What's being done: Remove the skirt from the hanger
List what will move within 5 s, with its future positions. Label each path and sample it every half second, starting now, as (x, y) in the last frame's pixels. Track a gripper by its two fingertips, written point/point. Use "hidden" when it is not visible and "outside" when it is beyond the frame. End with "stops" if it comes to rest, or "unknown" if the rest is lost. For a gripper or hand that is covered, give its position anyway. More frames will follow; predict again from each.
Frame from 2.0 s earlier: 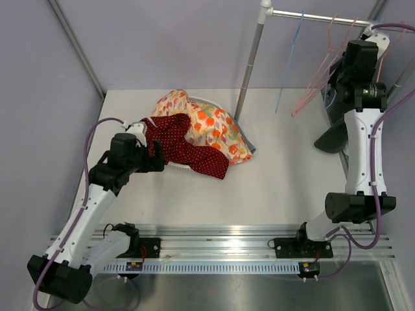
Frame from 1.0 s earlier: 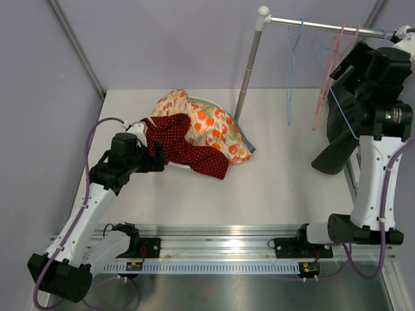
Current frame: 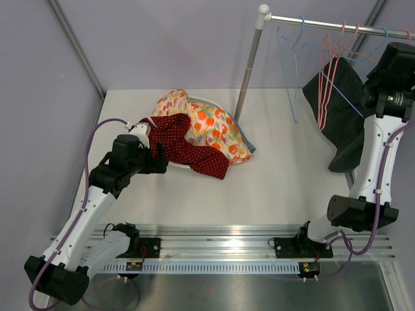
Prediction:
dark grey dotted skirt: (340, 111) (341, 111) (342, 91) (348, 109) (337, 140) (332, 170) (303, 181) (284, 190) stops
pink wire hanger: (379, 81) (379, 82) (376, 77) (374, 83) (386, 92) (363, 115) (316, 148) (289, 170) stops
pink wire hanger: (331, 76) (331, 76) (331, 75) (331, 77) (334, 75) (338, 74) (337, 76) (337, 76) (337, 75) stops
blue wire hanger: (350, 75) (350, 75) (350, 78) (349, 80) (342, 77) stops
robot's left gripper: (144, 161)/(167, 162) (144, 160)/(167, 162) (144, 161)/(168, 162) (144, 161)/(167, 162) (145, 161)/(168, 163) (209, 132)/(227, 148) (287, 168)/(296, 194) (234, 178)/(249, 198) (188, 171)/(207, 188) (184, 177)/(203, 193) (183, 178)/(202, 194)
robot's right gripper: (389, 75)/(411, 94) (388, 76)/(406, 93) (377, 87)/(377, 87) (378, 84)/(378, 84) (397, 86)/(397, 86) (368, 107)/(368, 107) (350, 118)/(350, 118) (297, 147)/(311, 164) (275, 154)/(291, 166) (284, 146)/(302, 157) (275, 148)/(298, 152)

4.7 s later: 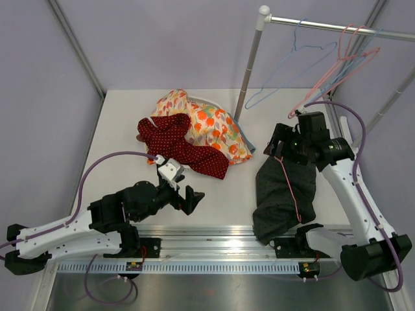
dark grey dotted skirt: (284, 190) (284, 190) (284, 190) (284, 190) (277, 193) (268, 187) (259, 182) (252, 180) (231, 176) (190, 146) (169, 119)
pink wire hanger: (289, 170) (289, 170) (289, 170) (289, 170) (285, 171) (279, 159) (273, 148) (274, 151) (274, 154) (281, 157) (290, 157)
blue wire hanger: (292, 68) (290, 67) (290, 67) (290, 69) (289, 70) (288, 72) (287, 74) (289, 74) (291, 74) (297, 74) (301, 74)
robot's left gripper: (185, 177)/(204, 193) (183, 178)/(202, 194) (183, 179)/(202, 194) (182, 179)/(201, 194) (182, 178)/(201, 194) (190, 175)/(209, 192) (240, 161)/(255, 181) (254, 173)/(254, 173) (204, 149)/(204, 149) (161, 90)/(162, 90) (159, 80)/(178, 82)
robot's right gripper: (266, 152)/(286, 158) (272, 146)/(296, 147) (262, 150)/(285, 148) (270, 157)/(289, 154) (287, 163)/(287, 163) (289, 144)/(289, 144) (282, 147)/(282, 147) (286, 148)/(286, 148) (284, 154)/(284, 154) (286, 156)/(286, 156) (297, 153)/(297, 153)

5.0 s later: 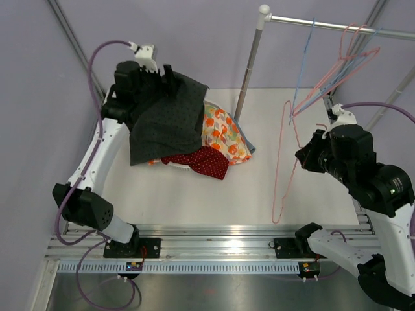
pink wire hanger: (290, 157) (295, 145) (299, 134) (298, 134) (296, 144) (310, 112) (321, 85) (321, 71) (332, 59) (341, 58) (345, 71)
blue wire hanger: (301, 74) (302, 72) (303, 70) (300, 70) (300, 73) (305, 76) (306, 76) (302, 72) (298, 67) (293, 71) (292, 96)
pink wire hanger: (333, 75) (335, 70) (337, 65) (354, 66) (367, 75) (379, 80) (386, 81) (381, 82) (386, 83) stops
pink wire hanger: (338, 75) (340, 70) (342, 66) (359, 67) (372, 75) (384, 80) (390, 81) (386, 82) (390, 83) stops
blue wire hanger: (340, 75) (343, 71) (346, 68) (362, 69) (376, 78) (387, 83) (392, 84) (388, 85) (392, 86) stops
robot's left gripper: (159, 80)/(178, 82) (136, 124)/(160, 125) (139, 164)/(161, 164) (136, 162)/(159, 163) (135, 162)/(158, 163) (135, 162)/(158, 163) (135, 163)/(158, 164) (136, 163)/(159, 164) (142, 164)/(165, 167) stops
robot's right gripper: (297, 153)/(297, 153) (285, 129)/(285, 129) (303, 129)/(303, 129) (305, 108)/(305, 108) (300, 141)/(300, 141) (326, 98)/(326, 98) (327, 71)/(327, 71) (330, 54)/(330, 54) (352, 41)/(352, 41) (340, 51)/(340, 51) (327, 47)/(346, 60)

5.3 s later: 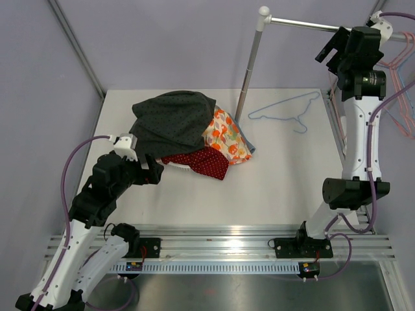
pink wire hanger: (347, 78) (349, 75) (348, 76) (351, 78) (359, 75) (347, 76) (357, 78) (354, 77) (351, 76) (347, 78) (347, 77)
blue wire hanger: (292, 110) (292, 111) (292, 111) (292, 111) (292, 111) (291, 111) (282, 110) (280, 121) (279, 132) (291, 141) (271, 164)
robot's left gripper: (139, 165)/(163, 166) (139, 164)/(163, 166) (140, 165)/(163, 166) (140, 165)/(163, 166) (140, 165)/(164, 167) (141, 165)/(164, 167) (140, 165)/(163, 167) (139, 165)/(162, 167) (139, 165)/(162, 167) (171, 157)/(190, 165) (245, 152)/(258, 169)
robot's right gripper: (325, 54)/(347, 69) (344, 84)/(369, 102) (273, 86)/(296, 89) (267, 114)/(287, 121) (284, 111)/(300, 120) (297, 116)/(310, 127) (287, 118)/(294, 122) (292, 124)/(292, 124) (293, 138)/(293, 138) (301, 137)/(301, 137) (287, 139)/(287, 139)

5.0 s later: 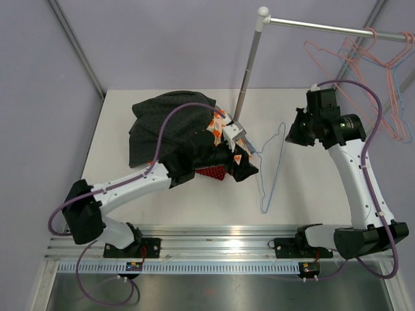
pink wire hanger: (347, 76) (349, 79) (348, 77) (348, 78) (348, 78) (350, 78) (351, 78) (352, 77) (355, 75) (358, 75) (356, 77)
blue wire hanger: (270, 166) (267, 172) (267, 172) (268, 171) (271, 165) (274, 119) (275, 84) (282, 55) (288, 40) (283, 40) (275, 63)
robot's left gripper: (245, 152)/(258, 169) (234, 169)/(250, 183) (167, 153)/(188, 164) (137, 174)/(158, 182) (139, 175)/(160, 182) stops
robot's right gripper: (287, 139)/(287, 139) (263, 171)/(284, 177) (243, 183)/(262, 187) (249, 176)/(258, 177) (257, 170)/(257, 170) (264, 98)/(264, 98) (263, 74)/(263, 74) (278, 45)/(278, 45) (283, 30)/(283, 30) (278, 26)/(278, 26) (272, 45)/(270, 61)

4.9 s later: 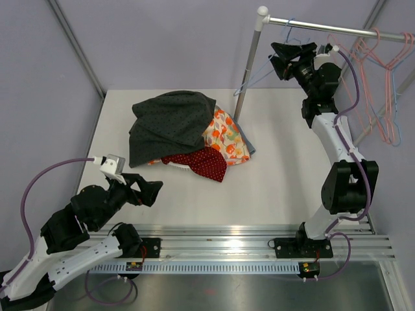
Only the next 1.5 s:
blue wire hanger: (275, 62) (278, 70) (282, 70) (281, 71)
robot's right gripper: (273, 45)/(270, 56) (281, 60)/(285, 77) (297, 100)/(311, 110) (326, 166)/(346, 155)

